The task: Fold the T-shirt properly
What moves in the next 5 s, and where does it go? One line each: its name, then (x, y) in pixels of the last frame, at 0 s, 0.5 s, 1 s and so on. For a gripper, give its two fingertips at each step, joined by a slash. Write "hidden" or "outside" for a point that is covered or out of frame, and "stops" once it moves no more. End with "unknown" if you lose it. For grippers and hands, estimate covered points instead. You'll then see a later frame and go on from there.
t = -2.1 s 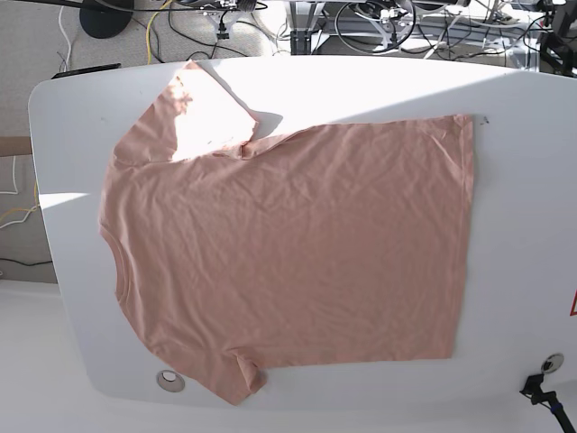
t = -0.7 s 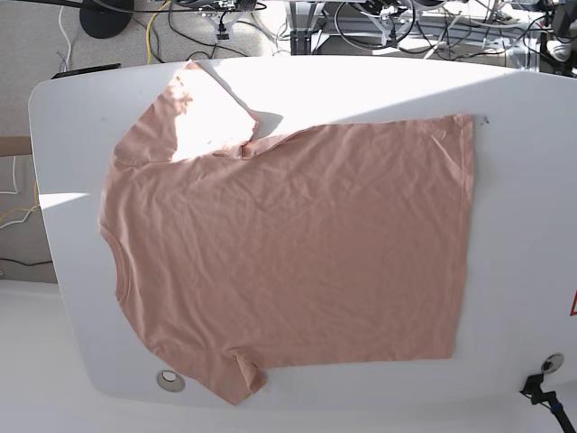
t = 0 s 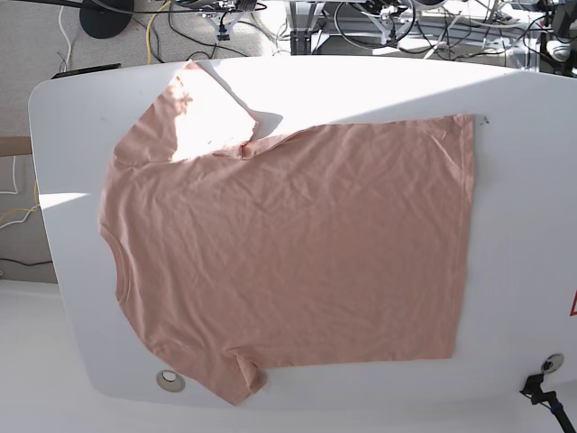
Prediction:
robot's left gripper: (383, 16)/(383, 16) (386, 13)/(381, 12) (395, 9)/(381, 8) outside outside outside (431, 26)/(397, 21) (471, 97)/(431, 98) (505, 122)/(475, 130) stops
robot's right gripper: (231, 7)/(230, 7) (230, 7)/(229, 7) (229, 11)/(228, 11) (225, 4)/(224, 4) outside outside (209, 49)/(183, 53) (213, 109)/(188, 109) (170, 101)/(156, 92) (171, 89)/(160, 78) (189, 96)/(178, 85)

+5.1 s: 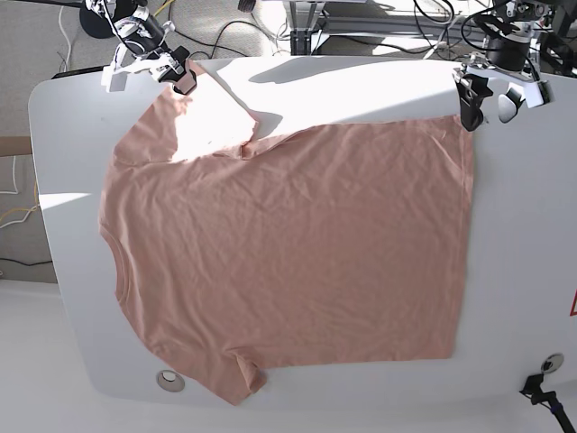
pink T-shirt: (279, 240) (279, 240) (279, 240) (279, 240) (279, 240) (279, 241) (279, 241) (280, 242) (281, 231) (286, 201) (289, 184)
robot's left gripper: (508, 124)/(477, 131) (507, 124)/(476, 131) (509, 127)/(477, 133) (509, 127)/(477, 133) (496, 132)/(466, 136) (484, 124)/(455, 128) (461, 134)/(431, 136) (450, 142)/(445, 142) (445, 129)/(443, 129) (436, 72)/(435, 71) (442, 81)/(440, 80)
robot's right gripper: (188, 96)/(177, 85) (171, 96)/(161, 84) (175, 89)/(165, 77) (188, 92)/(182, 86) (185, 92)/(185, 92) (185, 96)/(185, 96) (186, 96)/(185, 96) (186, 97)/(185, 96) (187, 90)/(186, 89) (190, 48)/(189, 48) (185, 62)/(184, 62)

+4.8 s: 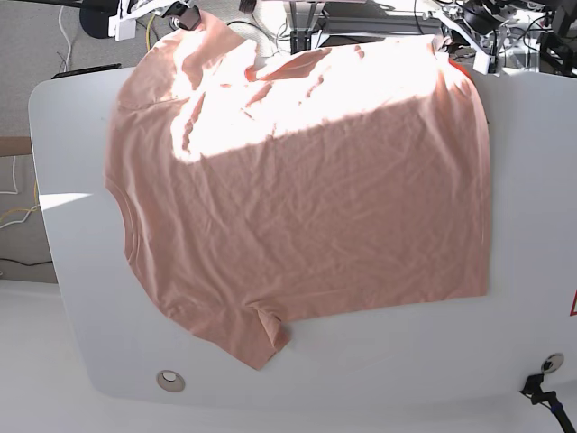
pink T-shirt: (289, 182) (290, 197) (299, 223) (309, 236) (309, 240) (311, 243) (312, 245) stops
robot's left gripper: (443, 57)/(441, 57) (440, 121)/(438, 121) (455, 187)/(454, 187) (480, 210)/(479, 210) (485, 239)/(484, 239) (494, 253)/(490, 253) (519, 247)/(476, 246) (539, 233)/(491, 224) (543, 213)/(495, 204) (547, 203)/(504, 202) (522, 193)/(481, 191)
robot's right gripper: (193, 32)/(192, 32) (180, 116)/(180, 116) (179, 186)/(178, 186) (167, 223)/(167, 223) (167, 238)/(167, 238) (174, 255)/(152, 243) (155, 232)/(127, 225) (148, 188)/(115, 190) (158, 161)/(128, 162) (150, 159)/(147, 159) (155, 156)/(152, 156)

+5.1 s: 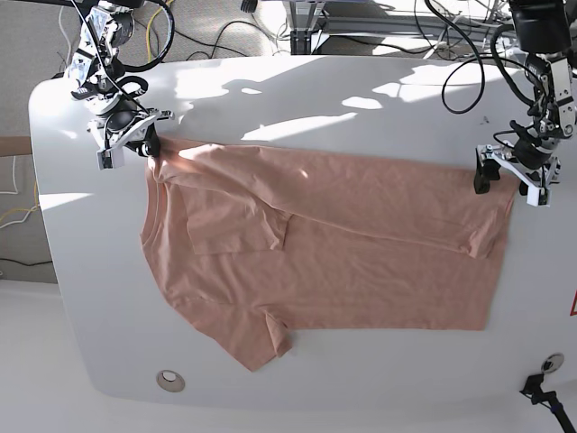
pink T-shirt: (315, 245) (314, 240) (315, 216) (316, 179) (315, 146) (312, 128) (312, 129) (311, 131) (312, 134) (314, 140) (315, 146)
robot's left gripper: (522, 194)/(481, 193) (504, 192)/(500, 192) (492, 134)/(488, 133) (495, 88)/(494, 88) (489, 53)/(488, 53) (490, 59)/(489, 59) (527, 78)/(499, 70) (537, 125)/(508, 118) (500, 147)/(477, 141) (493, 153)/(488, 152) (497, 173)/(493, 172)
robot's right gripper: (155, 156)/(152, 156) (155, 155)/(152, 155) (148, 111)/(145, 111) (144, 85)/(141, 86) (145, 62)/(142, 63) (143, 61)/(140, 62) (153, 60)/(131, 66) (154, 108)/(129, 114) (151, 130)/(128, 133) (155, 136)/(154, 136) (150, 167)/(149, 167)

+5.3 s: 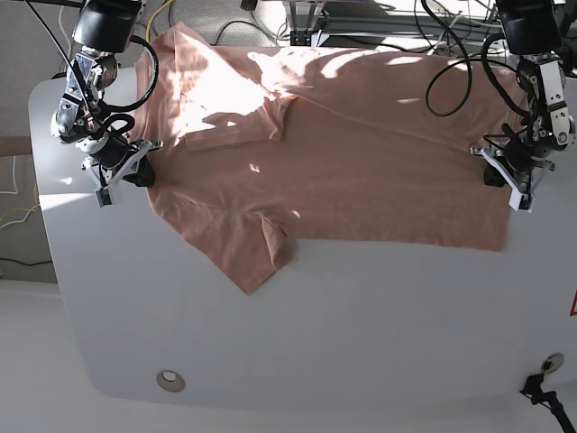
pink T-shirt: (316, 150) (316, 158) (316, 163) (317, 164) (316, 164) (316, 164) (317, 170) (316, 170) stops
robot's left gripper: (494, 187)/(490, 186) (495, 195)/(490, 195) (508, 200)/(486, 197) (509, 202)/(487, 198) (511, 207)/(487, 201) (509, 203)/(485, 197) (507, 195)/(484, 190) (508, 197)/(485, 192) (511, 210)/(487, 205) (532, 253)/(509, 251) (519, 255)/(498, 256)
robot's right gripper: (147, 183)/(146, 184) (149, 207)/(148, 207) (150, 217)/(146, 217) (164, 214)/(144, 216) (176, 157)/(153, 164) (183, 156)/(161, 162) (192, 173)/(171, 178) (191, 164)/(170, 169) (194, 160)/(173, 166) (176, 248)/(155, 251) (186, 292)/(167, 290)

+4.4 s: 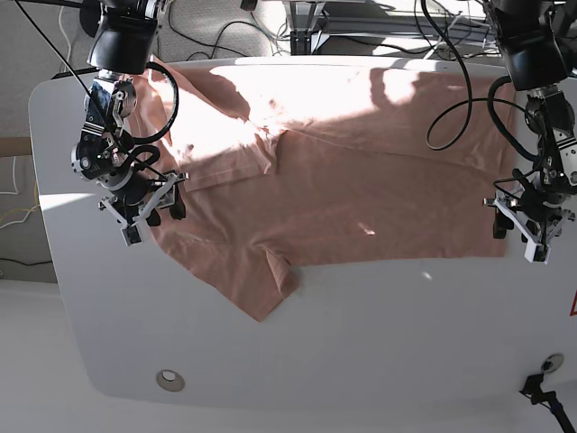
pink T-shirt: (314, 167) (314, 167) (314, 167) (314, 167) (315, 167) (316, 167) (317, 168) (319, 164) (321, 151) (322, 136) (323, 129)
robot's left gripper: (525, 246)/(502, 243) (524, 255)/(503, 257) (518, 256)/(497, 258) (516, 249)/(495, 251) (517, 249)/(496, 251) (503, 256)/(482, 258) (491, 260)/(490, 261) (492, 262)/(490, 262) (505, 247)/(504, 247) (498, 206)/(497, 205) (514, 190)/(512, 190)
robot's right gripper: (179, 231)/(158, 236) (183, 289)/(164, 288) (204, 278)/(185, 277) (218, 278)/(205, 278) (214, 274)/(213, 274) (214, 273)/(213, 272) (211, 269)/(210, 269) (190, 261)/(190, 261) (174, 220)/(173, 221) (174, 178)/(173, 178) (184, 151)/(171, 158)

